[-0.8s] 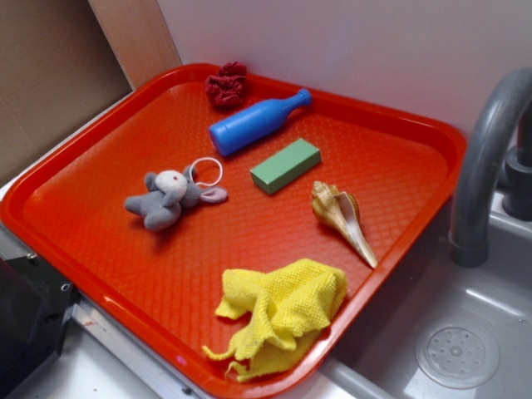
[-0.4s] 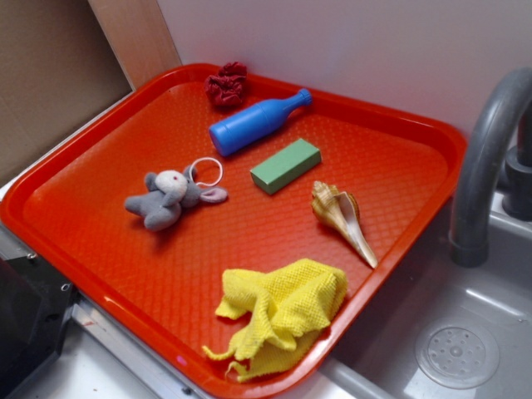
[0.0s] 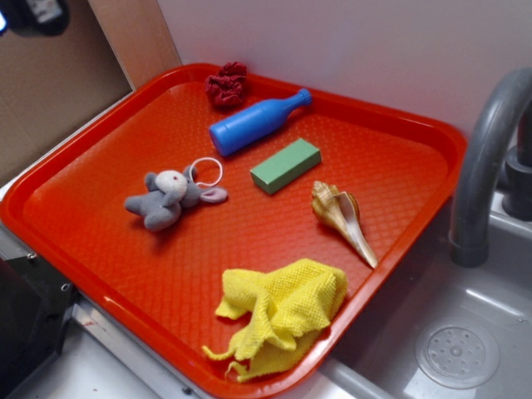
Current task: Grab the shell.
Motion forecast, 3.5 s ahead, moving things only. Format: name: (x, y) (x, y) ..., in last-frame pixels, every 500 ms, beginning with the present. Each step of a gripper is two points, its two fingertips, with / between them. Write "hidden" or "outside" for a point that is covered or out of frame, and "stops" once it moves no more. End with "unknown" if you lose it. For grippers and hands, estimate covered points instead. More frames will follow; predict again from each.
tan spiral seashell: (340, 217) (340, 217) (340, 217) (340, 217) (340, 220) (327, 200) (244, 98) (155, 33)
black robot gripper: (0, 28)/(23, 27) (116, 93)/(172, 83) (208, 149)/(269, 135) (277, 185)/(338, 168) (300, 206)/(354, 192) (301, 196)/(344, 190) (231, 85)/(260, 94) (150, 13)/(172, 28)

